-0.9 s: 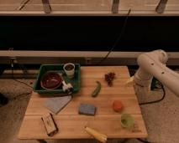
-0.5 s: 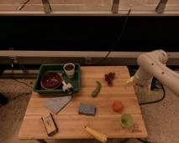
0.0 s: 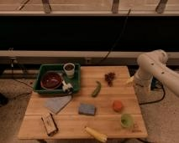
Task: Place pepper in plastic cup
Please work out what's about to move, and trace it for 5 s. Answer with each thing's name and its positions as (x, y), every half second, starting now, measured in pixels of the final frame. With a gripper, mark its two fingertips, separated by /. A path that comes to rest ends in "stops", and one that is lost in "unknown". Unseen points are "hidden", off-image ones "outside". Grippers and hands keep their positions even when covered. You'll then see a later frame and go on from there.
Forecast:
green pepper: (97, 89) (97, 89) (97, 89) (97, 89) (97, 89) (97, 89) (97, 89) (97, 89) (99, 90) (101, 90) (107, 93)
robot's right gripper: (147, 94)/(126, 88) (147, 94)/(126, 88) (147, 94)/(126, 88) (145, 94)/(125, 88) (127, 92)/(109, 86) (111, 90)/(94, 87) (107, 91)/(91, 89) (106, 92)/(90, 91) (104, 92)/(94, 91) (102, 93)/(101, 93) (106, 93)/(104, 93)

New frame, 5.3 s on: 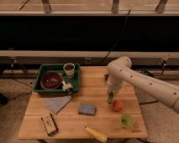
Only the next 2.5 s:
green pepper: (111, 94) (119, 100) (125, 107) (127, 112) (129, 114) (128, 119)
robot's right gripper: (111, 96)/(110, 96) (119, 102)/(118, 102) (125, 109)/(123, 109) (129, 114)/(126, 114) (136, 118)/(121, 115) (140, 121)/(118, 118)

